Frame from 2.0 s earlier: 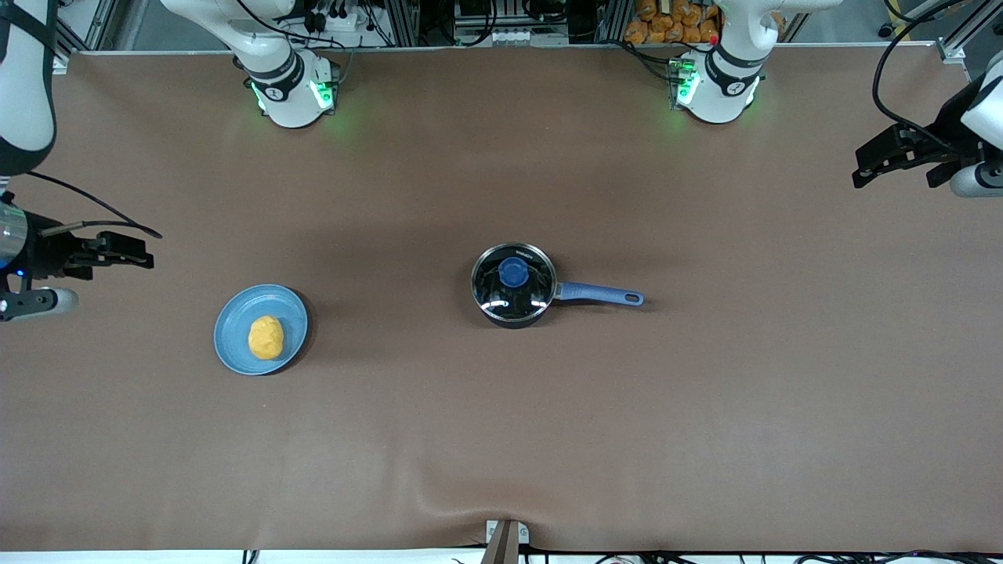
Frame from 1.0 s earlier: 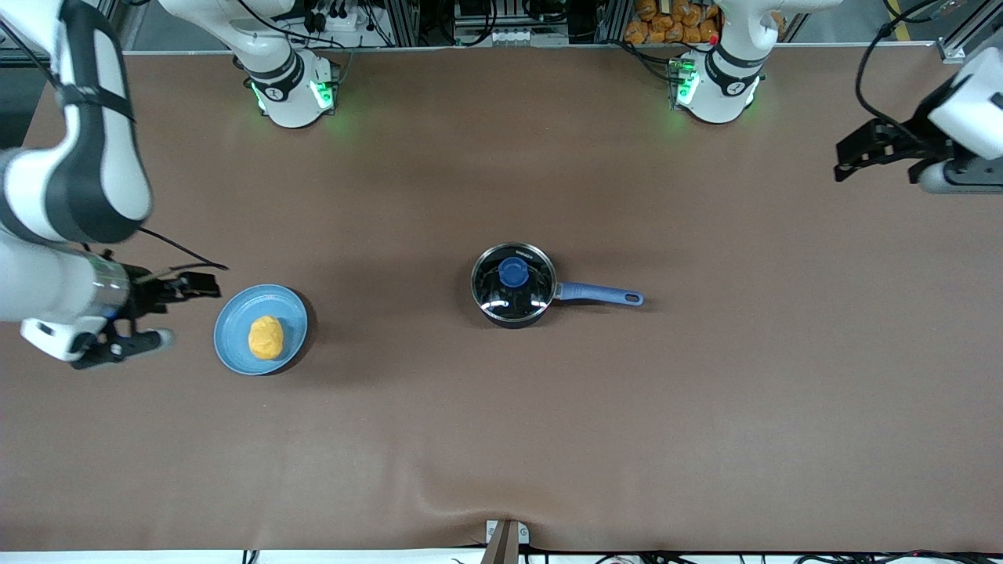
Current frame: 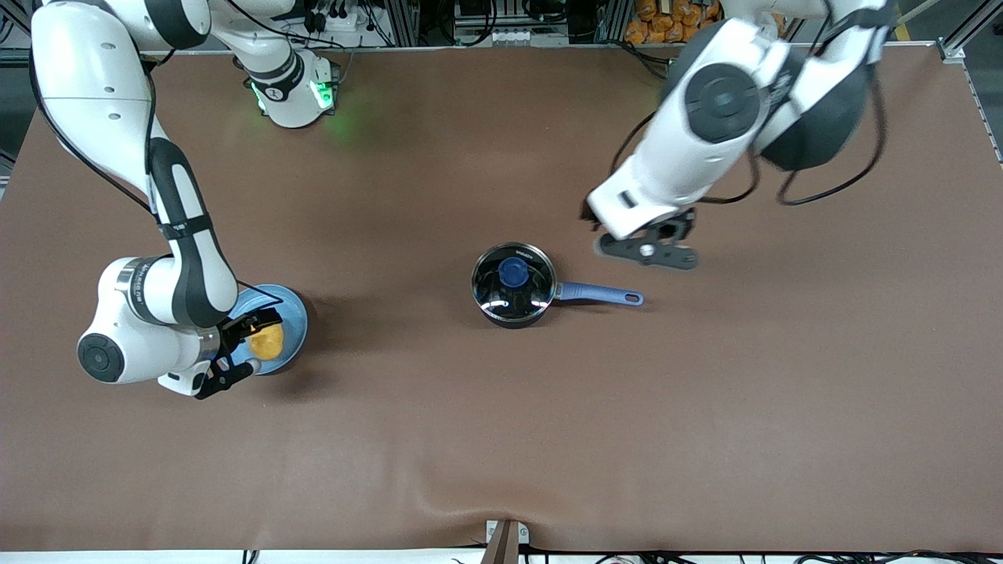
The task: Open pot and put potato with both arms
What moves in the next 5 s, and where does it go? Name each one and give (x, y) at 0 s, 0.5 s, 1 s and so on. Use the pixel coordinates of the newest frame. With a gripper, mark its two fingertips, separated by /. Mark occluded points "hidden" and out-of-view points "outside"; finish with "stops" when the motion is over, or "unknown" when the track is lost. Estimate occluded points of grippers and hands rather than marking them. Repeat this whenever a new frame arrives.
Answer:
yellow potato: (266, 337) (266, 340) (267, 340) (271, 339) (289, 332) (324, 318) (377, 294) (407, 283) (411, 282) (412, 282) (468, 270)
glass lid with blue knob: (514, 282) (514, 282) (514, 282) (514, 282) (514, 282) (514, 282) (514, 282) (514, 282) (516, 280) (547, 276) (685, 295)
robot's left gripper: (595, 228)/(650, 238) (512, 267)/(560, 275) (483, 265)/(528, 268) (487, 272)/(532, 269) (490, 278)/(531, 272) (497, 283)/(534, 277) (495, 280)/(530, 273) (498, 277)/(530, 271) (499, 275)/(527, 270) (535, 263)/(568, 258) (678, 290)/(714, 284)
robot's right gripper: (242, 337)/(277, 319) (243, 337)/(279, 323) (250, 341)/(278, 330) (254, 338)/(277, 329) (273, 333)/(296, 322) (307, 317)/(332, 308) (366, 288)/(394, 280) (390, 279)/(418, 271) (394, 279)/(422, 271) (395, 278)/(423, 271) (450, 261)/(478, 255)

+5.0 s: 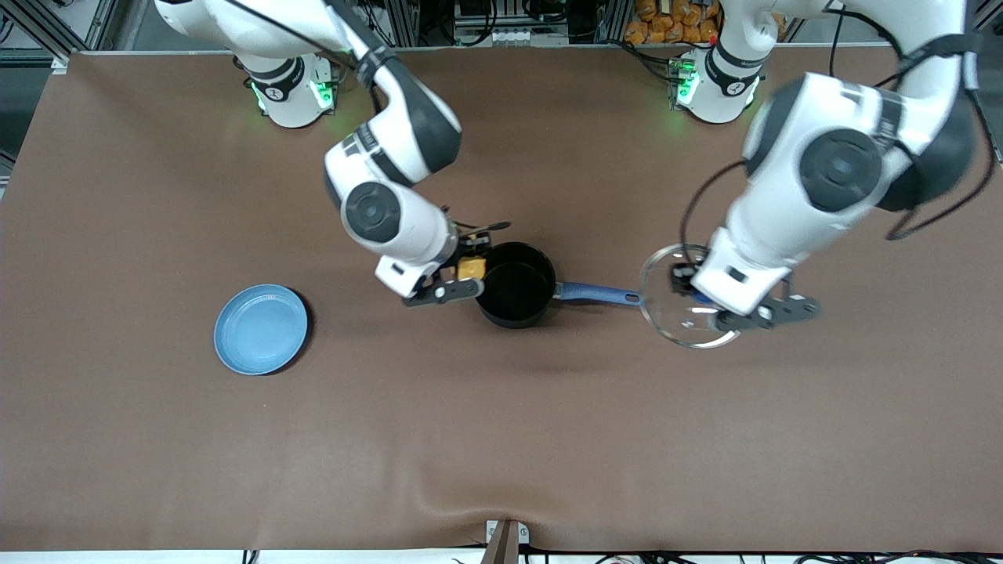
yellow potato: (470, 269) (511, 273) (521, 283) (523, 285) (526, 285) (528, 286) stops
glass lid with blue knob: (691, 296) (788, 322) (789, 333) (759, 335) (739, 324) stops
robot's left gripper: (683, 292)/(719, 286) (806, 318)/(841, 317) (795, 340)/(826, 339) (753, 332)/(781, 333) (733, 316)/(759, 317) (727, 313)/(769, 315) (761, 301)/(813, 303) (825, 258)/(891, 260) (853, 215)/(924, 216) (858, 182)/(931, 182) (847, 172)/(919, 173)
robot's right gripper: (452, 260)/(481, 254) (499, 272)/(526, 267) (503, 278)/(529, 275) (505, 281)/(531, 278) (507, 279)/(532, 277) (507, 280)/(532, 277) (517, 280)/(541, 277) (511, 282)/(550, 277) (504, 291)/(545, 287) (415, 310)/(462, 304) (231, 300)/(283, 294)

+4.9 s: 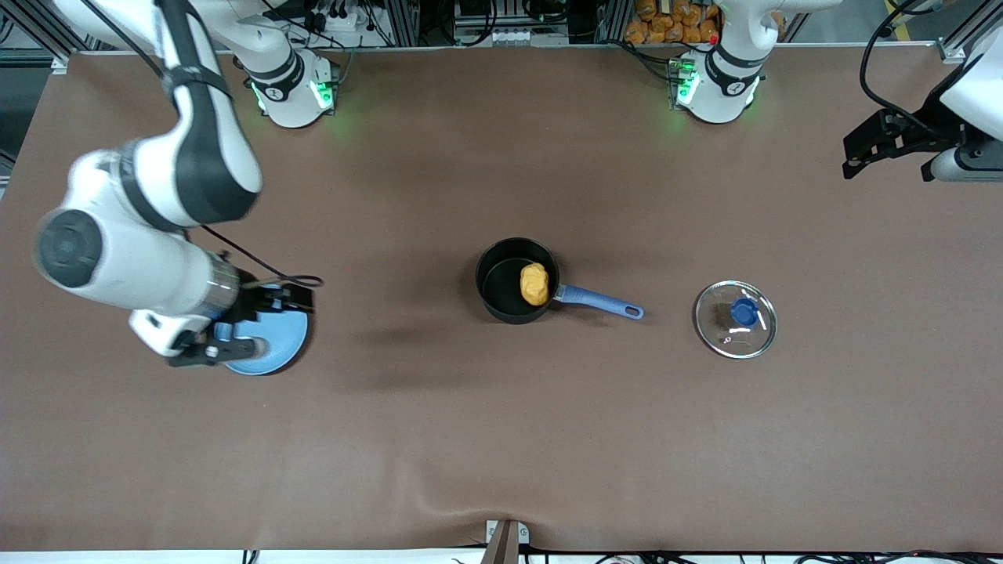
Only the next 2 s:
robot's right gripper: (261, 316)/(312, 308) (133, 237)/(194, 235) (99, 199)/(164, 196) (90, 204)/(156, 203) (66, 208)/(131, 207)

